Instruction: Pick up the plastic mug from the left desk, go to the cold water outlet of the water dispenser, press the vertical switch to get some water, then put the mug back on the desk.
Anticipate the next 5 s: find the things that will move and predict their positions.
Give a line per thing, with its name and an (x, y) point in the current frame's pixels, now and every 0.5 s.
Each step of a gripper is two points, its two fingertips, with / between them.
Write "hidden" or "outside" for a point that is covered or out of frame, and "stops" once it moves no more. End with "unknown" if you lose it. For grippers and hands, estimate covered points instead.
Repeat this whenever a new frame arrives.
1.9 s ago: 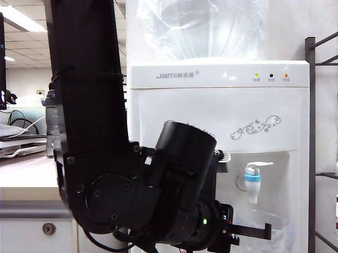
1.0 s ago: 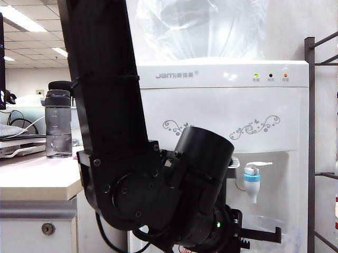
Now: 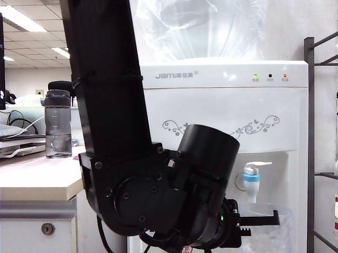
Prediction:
clear plastic mug: (260, 237) (259, 236) (258, 236) (260, 237) (261, 237) (258, 243) (256, 243) (255, 239) (253, 234) (250, 230) (251, 229)
robot's left gripper: (221, 225)/(223, 225) (221, 225)/(223, 225) (220, 223)/(221, 223) (220, 223)/(222, 223) (221, 224)/(223, 225) (221, 229)/(222, 229) (215, 232)/(217, 232) (215, 228)/(216, 228) (213, 219)/(214, 219) stops
robot's right gripper: outside outside outside outside (311, 37)/(312, 38) (319, 32)/(320, 32) (319, 30)/(319, 30) (318, 30)/(319, 30) (319, 29)/(320, 29) (316, 34)/(317, 35) (286, 92)/(287, 92)

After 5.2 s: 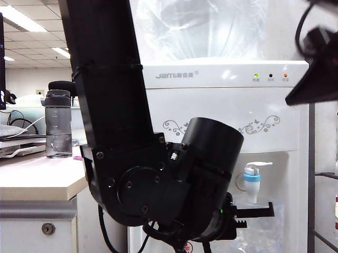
robot's right gripper: (283, 102)/(284, 102) (264, 127)/(265, 128) (258, 139)/(258, 139) (259, 149)/(260, 149) (263, 148)/(264, 148) (262, 161)/(263, 161) (258, 164)/(258, 164) (259, 168)/(259, 168) (260, 169)/(261, 169) (262, 172)/(262, 172) (262, 175)/(262, 175)

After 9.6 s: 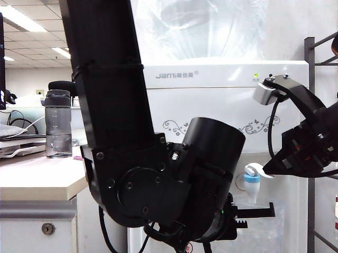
clear plastic mug: (251, 230) (251, 231) (251, 231) (251, 232) (253, 236) (261, 244) (265, 246) (277, 233) (287, 223) (295, 216) (298, 211)
robot's left gripper: (214, 218)/(216, 218) (214, 219)/(216, 219) (214, 219)/(215, 219) (214, 219)/(215, 219) (213, 222)/(215, 222) (224, 230)/(225, 231) (226, 232)/(227, 232) (231, 213)/(233, 213) (245, 205)/(247, 205) (254, 200)/(256, 200) (256, 185)/(258, 185)
robot's right gripper: (263, 175)/(263, 175) (263, 175)/(263, 175) (263, 175)/(264, 174) (269, 152)/(269, 152) (271, 121)/(272, 121) (274, 103)/(274, 103) (271, 83)/(271, 83) (272, 73)/(273, 72) (275, 72)/(276, 72) (277, 70)/(278, 70) (282, 70)/(283, 70)

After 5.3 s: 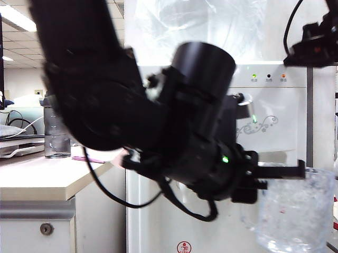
clear plastic mug: (292, 209) (295, 189) (289, 142) (278, 104) (262, 60) (221, 28) (170, 6) (119, 12) (72, 24) (42, 43) (40, 79)
robot's left gripper: (247, 186)/(249, 186) (245, 164)/(247, 164) (239, 128)/(241, 127) (225, 98)/(227, 98) (215, 65)/(217, 64) (174, 31)/(176, 30) (134, 8)/(136, 7) outside (36, 12)/(38, 12) (4, 34)/(6, 34) (0, 69)/(2, 68)
robot's right gripper: (285, 66)/(286, 66) (290, 49)/(291, 49) (290, 40)/(290, 40) (295, 29)/(296, 29) (299, 25)/(300, 24) (312, 5)/(313, 5) (309, 10)/(309, 10) stops

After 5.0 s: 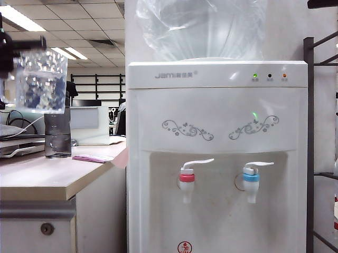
clear plastic mug: (40, 81) (39, 100) (40, 127) (47, 149) (48, 152) (48, 151) (49, 152) (52, 151) stops
robot's left gripper: (1, 70)/(2, 70) outside/(1, 91) (4, 121)/(6, 121) (11, 144)/(12, 144) (12, 149)/(14, 149) (11, 149)/(12, 149) (6, 151)/(21, 148) outside/(21, 146) outside/(17, 131) (29, 97)/(32, 96) outside/(0, 66)

